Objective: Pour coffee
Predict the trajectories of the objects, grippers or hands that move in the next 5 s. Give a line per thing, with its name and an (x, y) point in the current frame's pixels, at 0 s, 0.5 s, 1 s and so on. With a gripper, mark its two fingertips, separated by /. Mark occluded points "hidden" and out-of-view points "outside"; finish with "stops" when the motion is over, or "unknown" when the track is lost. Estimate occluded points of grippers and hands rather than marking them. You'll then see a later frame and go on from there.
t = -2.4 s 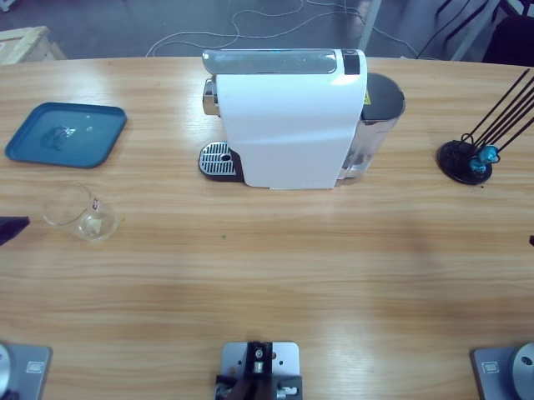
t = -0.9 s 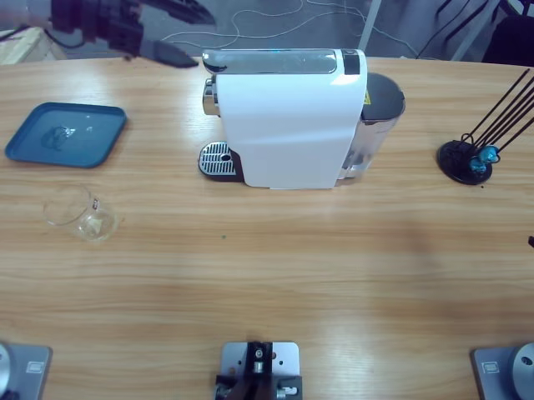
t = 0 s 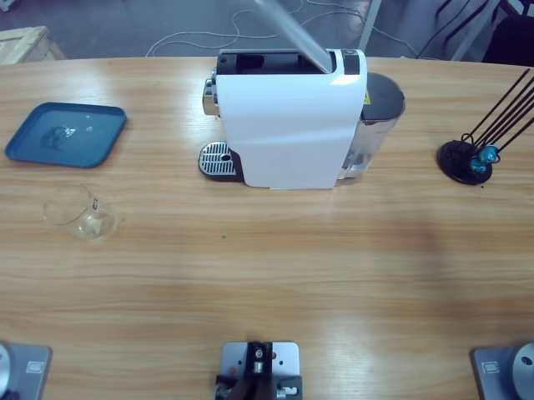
chrome coffee machine lid: (288, 28) (333, 25) stops
blue coffee capsule: (489, 155) (489, 155) (489, 155) (489, 155) (489, 155) (489, 153) (501, 136) (501, 96) (482, 24) hidden (223, 12)
left gripper: outside (137, 68)/(96, 38) (104, 127)/(52, 86) (104, 127)/(52, 87) (104, 127)/(52, 87) (104, 127)/(52, 87) (106, 133)/(54, 93) (100, 137)/(48, 98) (82, 138)/(31, 100) (73, 147)/(23, 109) (68, 151)/(18, 114)
right gripper: outside (508, 157)/(532, 142) (472, 158)/(496, 146) (469, 152)/(491, 143) (476, 158)/(495, 148) (478, 157)/(491, 148) (491, 141)/(503, 130) (490, 104)/(502, 90) (468, 36)/(480, 17) (291, 9)/(298, 1) (219, 19)/(221, 2)

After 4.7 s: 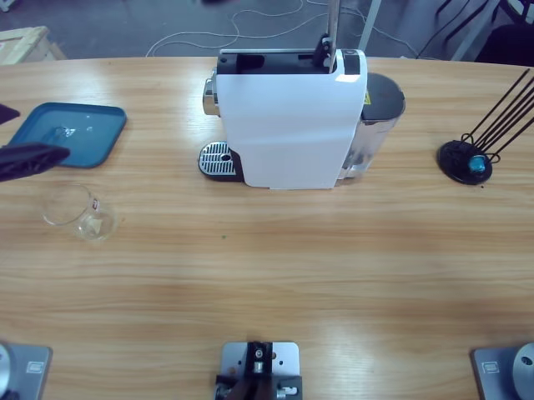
chrome coffee machine lid: (333, 25) (333, 25) (333, 25) (333, 25) (333, 25) (333, 25) (333, 25) (331, 25) (317, 29) (291, 47) (270, 62)
blue coffee capsule: hidden (223, 12) (234, 55) (246, 47) (244, 48) hidden hidden hidden hidden hidden hidden
left gripper: (71, 151)/(20, 113) (66, 152)/(16, 114) (68, 157)/(18, 120) (73, 167)/(21, 130) (72, 173)/(23, 137) (64, 172)/(16, 136) (51, 167)/(6, 132) (25, 161)/(0, 128) (9, 161)/(0, 131) (11, 169)/(0, 140) (16, 176)/(0, 150)
right gripper: (204, 3)/(209, 0) (229, 29)/(229, 4) (239, 74)/(239, 47) (248, 64)/(248, 40) (245, 67)/(247, 40) (231, 60)/(235, 30) (212, 52)/(219, 17) outside outside outside (230, 54)/(234, 39)

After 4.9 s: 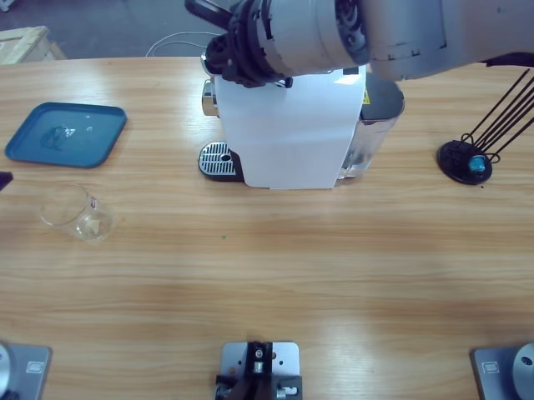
clear glass cup: (77, 212) (77, 212) (77, 212) (76, 212) (75, 212) (81, 203) (100, 180) (133, 164) (175, 152) (206, 143) (208, 142)
left gripper: (13, 175)/(0, 148) (28, 182)/(0, 160) (76, 208)/(46, 183) (87, 204)/(58, 184) (97, 201)/(70, 185) (108, 199)/(83, 175) (127, 191)/(94, 145) (157, 179)/(125, 127) (194, 165)/(171, 117) (217, 155)/(200, 108) (194, 153)/(179, 105)
right gripper: (210, 67)/(213, 48) (307, 3)/(317, 0) (478, 152)/(526, 112) (489, 177)/(529, 133) (499, 202)/(532, 154) (503, 213)/(532, 164) outside outside outside outside outside

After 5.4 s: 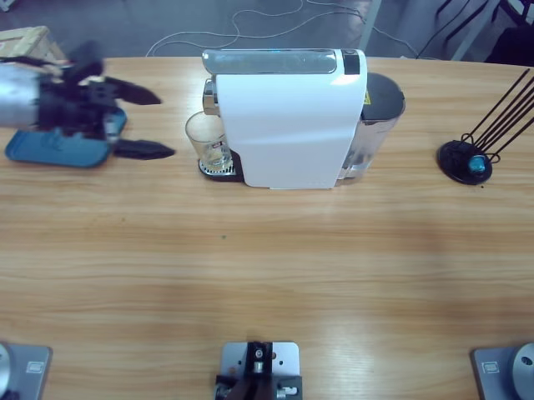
left gripper: (175, 152)/(162, 102) (84, 158)/(47, 132) (67, 164)/(21, 145) (86, 149)/(41, 132) (89, 150)/(44, 132) (91, 150)/(47, 132) (93, 150)/(49, 132) (94, 150)/(50, 132) (96, 150)/(51, 132) (98, 152)/(53, 133) (101, 155)/(57, 135)
right gripper: outside outside outside (352, 28)/(355, 20) (352, 36)/(355, 27) (352, 43)/(355, 35) outside outside (338, 22)/(404, 7) (336, 33)/(400, 18) (338, 39)/(402, 23)

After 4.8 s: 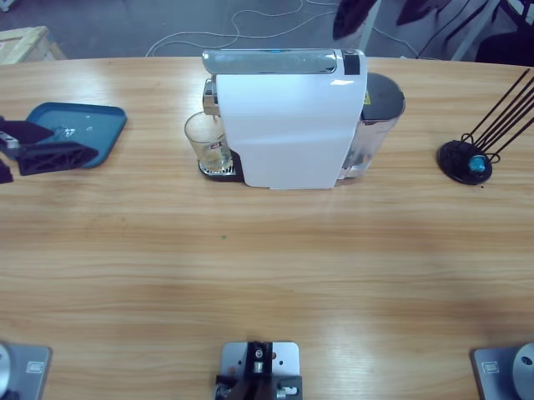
left gripper: (99, 152)/(55, 133) (104, 159)/(61, 136) (103, 168)/(62, 141) (95, 181)/(58, 147) (95, 182)/(57, 148) (101, 187)/(63, 151) (107, 191)/(69, 154) (110, 196)/(75, 158) (113, 197)/(81, 149) (145, 184)/(121, 135) (188, 166)/(174, 120)
right gripper: (335, 39)/(397, 24) (342, 39)/(409, 22) (362, 70)/(427, 44) (400, 146)/(456, 101) (406, 138)/(464, 94) (404, 142)/(461, 97) (400, 150)/(456, 105) (399, 158)/(454, 113) (415, 165)/(468, 117) (438, 195)/(485, 142) (462, 234)/(502, 176)

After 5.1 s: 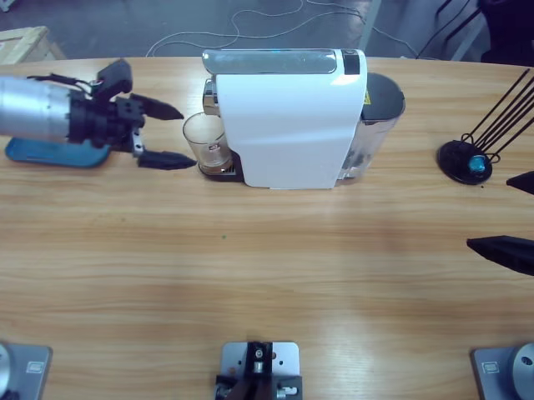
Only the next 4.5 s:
clear glass cup: (209, 143) (209, 143) (209, 143) (209, 142) (130, 117) (56, 97) (54, 109) (53, 120) stops
left gripper: (197, 162)/(184, 118) (206, 158)/(194, 114) (216, 155)/(201, 111) (225, 153)/(206, 110) (150, 123)/(124, 94) (80, 97)/(49, 80) (78, 104)/(52, 89) (76, 112)/(54, 97) (40, 91)/(12, 83) (44, 152)/(0, 138)
right gripper: (466, 242)/(506, 182) (466, 242)/(506, 182) (466, 242)/(505, 182) (466, 242)/(505, 182) (470, 241)/(509, 182) (475, 240)/(515, 181) (483, 240)/(523, 180) (491, 239)/(531, 179) (511, 236)/(532, 177) (513, 193)/(532, 143)

